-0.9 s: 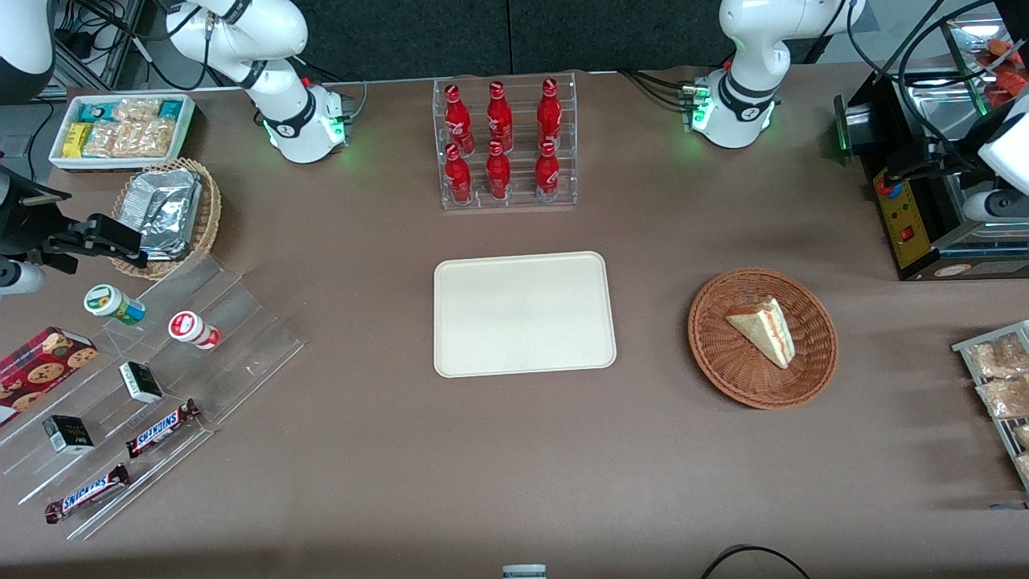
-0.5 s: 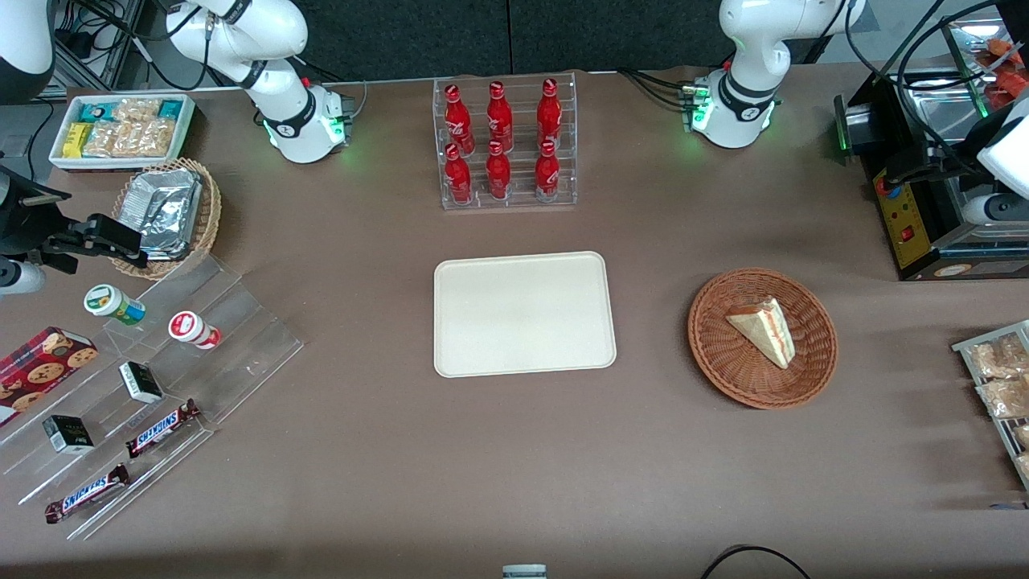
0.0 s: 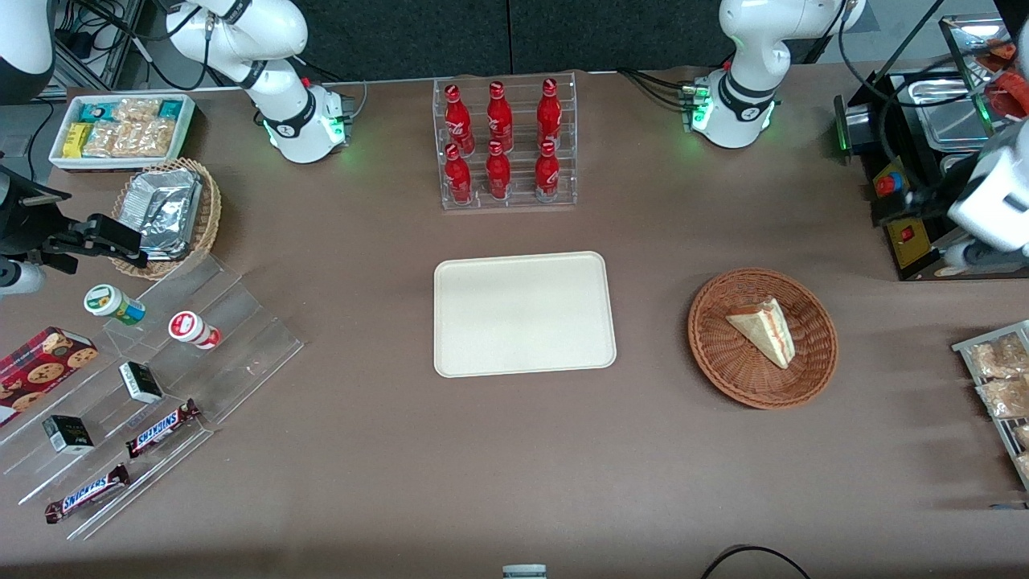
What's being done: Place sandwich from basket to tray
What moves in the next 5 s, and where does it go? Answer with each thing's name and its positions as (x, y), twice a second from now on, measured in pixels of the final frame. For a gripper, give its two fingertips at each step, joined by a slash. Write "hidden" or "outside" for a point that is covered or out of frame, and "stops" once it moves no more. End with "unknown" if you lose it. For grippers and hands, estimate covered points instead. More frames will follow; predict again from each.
triangular sandwich: (765, 330) (765, 330) (765, 330) (765, 330) (765, 330) (765, 330) (765, 330) (769, 329) (758, 320) (675, 314) (593, 311)
gripper: (876, 220)/(944, 213) (821, 289)/(873, 269) (778, 315)/(817, 288) (762, 318)/(796, 291) (758, 325)/(789, 298) (752, 328)/(783, 301) (749, 326)/(777, 302) (761, 320)/(770, 313) (777, 299)/(783, 294) (675, 275)/(683, 272) (577, 270)/(584, 268)

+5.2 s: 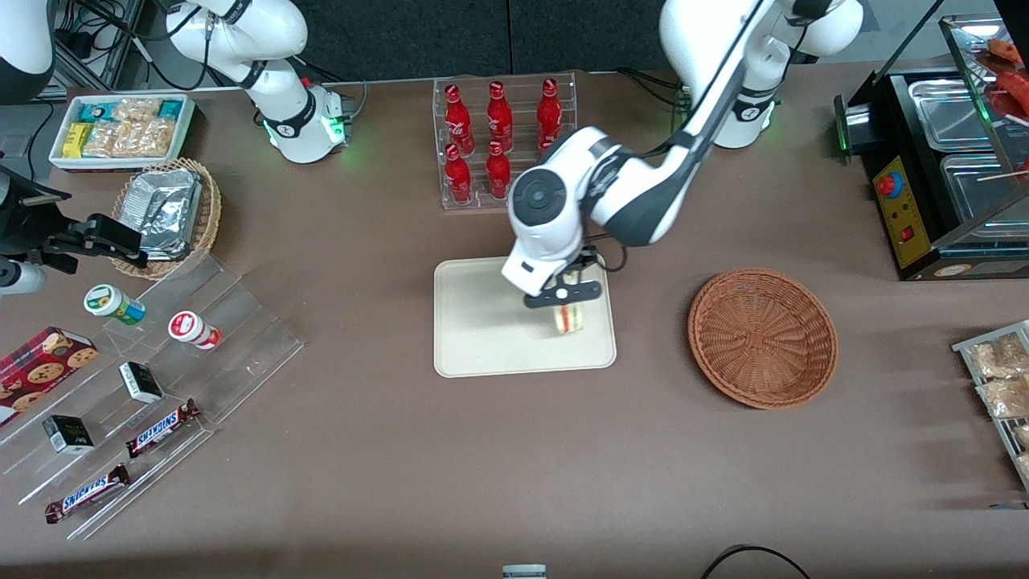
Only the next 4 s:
triangular sandwich: (568, 310) (538, 312) (524, 307) stops
gripper: (558, 275)/(565, 274) (530, 282)/(537, 281) (519, 280)/(525, 279) (514, 283)/(530, 280) (509, 283)/(553, 274) (609, 271)/(661, 249) (732, 208)/(795, 189) (827, 209)/(893, 202) (868, 201)/(935, 202)

